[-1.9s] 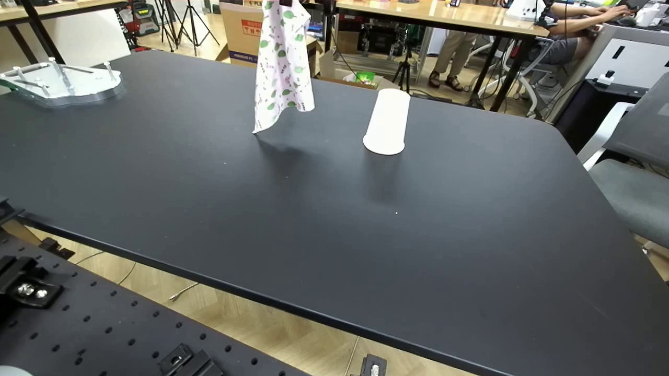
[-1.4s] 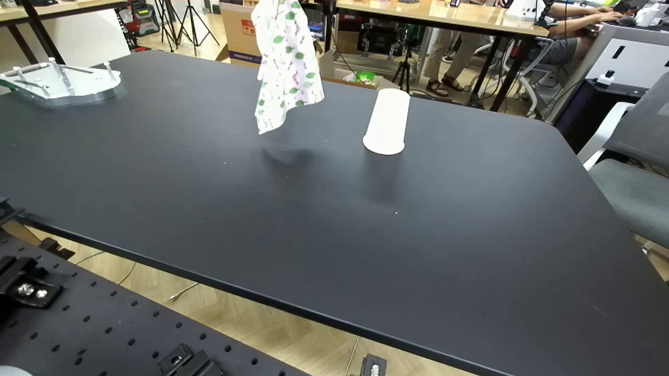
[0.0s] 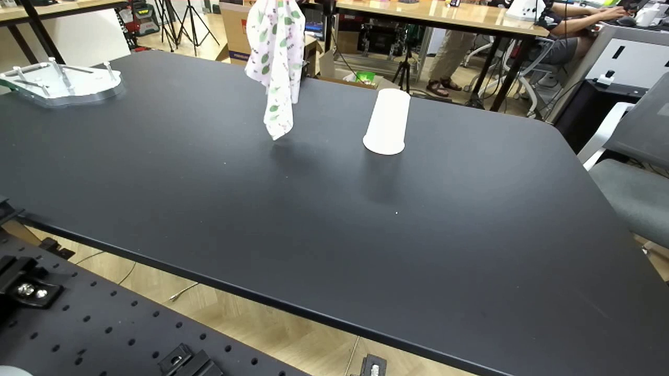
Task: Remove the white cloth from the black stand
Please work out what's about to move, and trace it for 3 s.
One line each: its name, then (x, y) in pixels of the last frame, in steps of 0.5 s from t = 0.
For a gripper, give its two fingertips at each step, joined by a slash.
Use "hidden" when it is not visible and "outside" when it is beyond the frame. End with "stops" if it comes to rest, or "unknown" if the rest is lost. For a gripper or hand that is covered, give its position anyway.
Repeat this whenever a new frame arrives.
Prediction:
white cloth with leaf print: (277, 56) (280, 57) (289, 62) (278, 61) (264, 71) (245, 96) (227, 122)
black two-finger gripper: outside outside (276, 7)/(281, 7) (261, 5)/(267, 5) (246, 17)/(254, 17) (232, 50)/(244, 51) (217, 83)/(235, 84)

